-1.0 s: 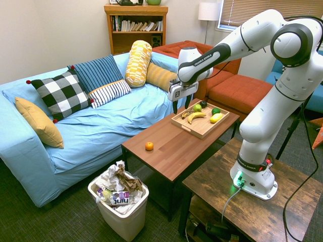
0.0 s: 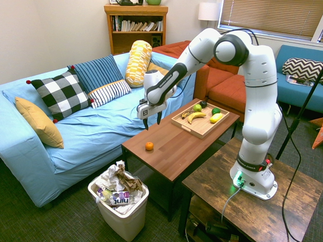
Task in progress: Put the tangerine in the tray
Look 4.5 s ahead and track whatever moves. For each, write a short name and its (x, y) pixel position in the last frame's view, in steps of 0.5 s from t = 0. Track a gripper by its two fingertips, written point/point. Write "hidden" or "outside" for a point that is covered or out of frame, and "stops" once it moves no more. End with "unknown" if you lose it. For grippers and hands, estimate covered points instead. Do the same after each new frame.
orange tangerine: (149, 146) (149, 146) (149, 146) (149, 147) (151, 138) (159, 124) (188, 108) (200, 115) (199, 118) (198, 121)
robot gripper: (147, 130)/(158, 124) (144, 143)/(156, 137) (144, 149)/(155, 143) (145, 150)/(154, 145) (147, 141)/(155, 136) (156, 126)/(162, 122) (184, 109)/(191, 108) (196, 116)/(203, 115) (195, 119)/(202, 118) (194, 122)/(202, 121)

